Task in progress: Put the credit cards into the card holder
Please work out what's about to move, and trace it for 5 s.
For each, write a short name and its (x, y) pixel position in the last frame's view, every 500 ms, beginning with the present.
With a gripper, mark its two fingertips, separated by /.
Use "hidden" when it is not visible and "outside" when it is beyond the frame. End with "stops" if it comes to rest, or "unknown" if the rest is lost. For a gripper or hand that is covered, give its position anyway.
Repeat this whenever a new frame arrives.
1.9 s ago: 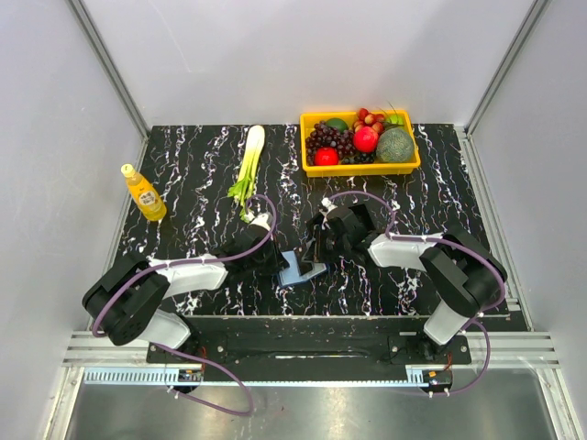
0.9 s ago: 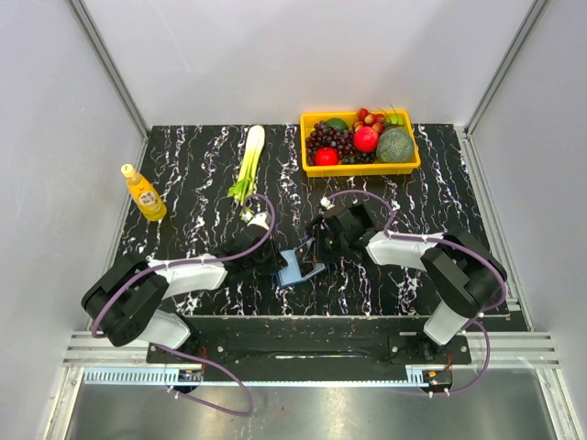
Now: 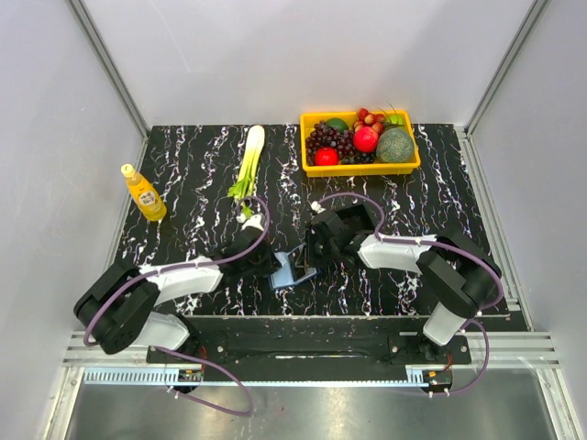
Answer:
left gripper: (282, 266)/(277, 270) (276, 268)/(272, 272) (272, 270)/(269, 274) (272, 273)/(268, 277) (271, 273)/(267, 277) (270, 272)/(266, 276) (271, 270)/(267, 274) stops

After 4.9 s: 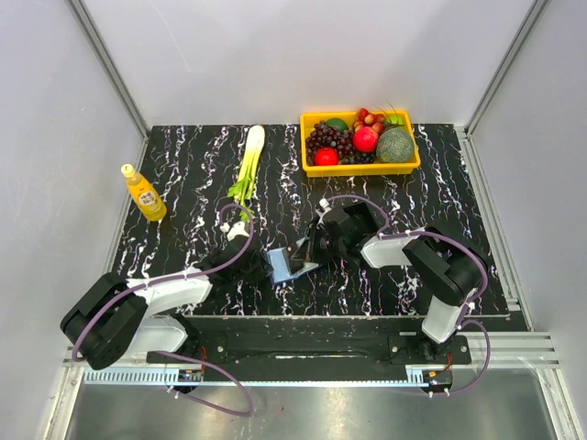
black credit card: (299, 257) (297, 258) (296, 258) (292, 259) (286, 261) (284, 261) (284, 262) (281, 263) (277, 266) (275, 268) (272, 269)
right gripper: (292, 259)/(296, 255) (292, 262)/(295, 258) (292, 265)/(296, 260) (294, 263)/(297, 259) (289, 264)/(293, 259) (288, 267)/(291, 257) (287, 267)/(290, 257) (284, 269)/(288, 259) (281, 271)/(286, 260) (278, 272)/(284, 260) (284, 266)/(285, 257)

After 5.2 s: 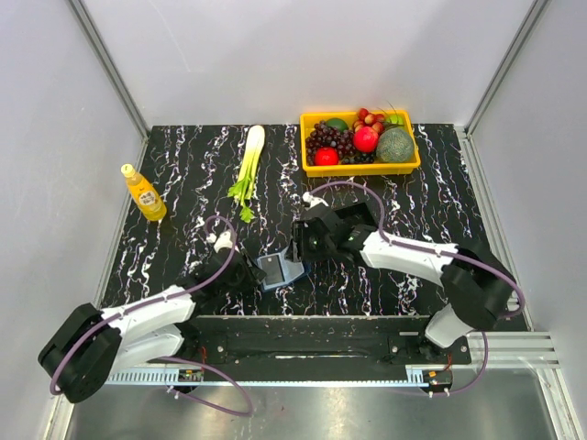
blue card holder: (283, 269) (277, 270) (272, 272) (266, 274) stops
left gripper: (266, 273)/(261, 279) (259, 275)/(254, 280) (246, 273)/(241, 280) (243, 272)/(238, 280) (243, 273)/(238, 280) (243, 273)/(238, 280) (239, 272)/(235, 280) (245, 271)/(240, 281) stops
right gripper: (290, 261)/(286, 255) (294, 262)/(292, 254) (280, 267)/(280, 258) (266, 273)/(268, 264) (257, 279)/(260, 269) (257, 279)/(260, 269) (266, 272)/(269, 264) (269, 275)/(271, 268) (269, 278)/(270, 271) stops

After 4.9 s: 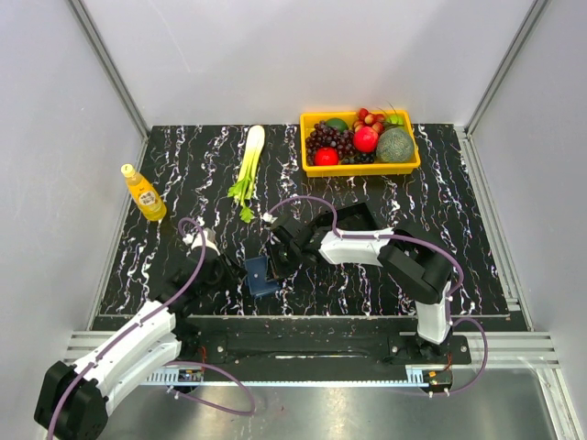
left gripper: (248, 272)/(243, 279) (249, 271)/(245, 276) (255, 271)/(250, 275) (258, 266)/(254, 272) (266, 266)/(262, 271) (270, 267)/(266, 272) (272, 264)/(265, 271) (257, 266)/(251, 274) (249, 264)/(244, 273) stops
right gripper: (267, 280)/(269, 274) (267, 281)/(268, 274) (265, 281)/(267, 274) (264, 281)/(267, 274) (268, 281)/(270, 273) (281, 271)/(280, 265) (277, 272)/(277, 265) (266, 270)/(268, 262) (262, 265)/(265, 257) (263, 269)/(266, 262) (265, 270)/(267, 263)

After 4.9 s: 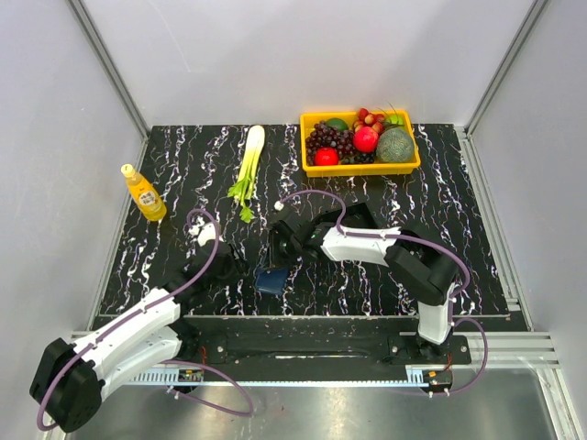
blue card holder: (272, 275) (272, 275) (272, 276) (274, 275) (275, 276) (275, 276) (277, 277) (281, 279) stops
left gripper: (249, 265)/(244, 273) (249, 266)/(245, 274) (251, 266)/(246, 275) (251, 267)/(246, 275) (253, 267)/(248, 275) (257, 267)/(251, 275) (259, 266)/(253, 275) (261, 264)/(255, 273) (266, 263)/(258, 273) (278, 267)/(263, 278) (279, 275)/(265, 286)
right gripper: (264, 269)/(267, 263) (266, 270)/(268, 264) (267, 271)/(269, 265) (269, 271)/(271, 265) (270, 271)/(272, 265) (271, 271)/(273, 265) (274, 272)/(276, 266) (278, 274)/(280, 268) (280, 276)/(283, 270) stops

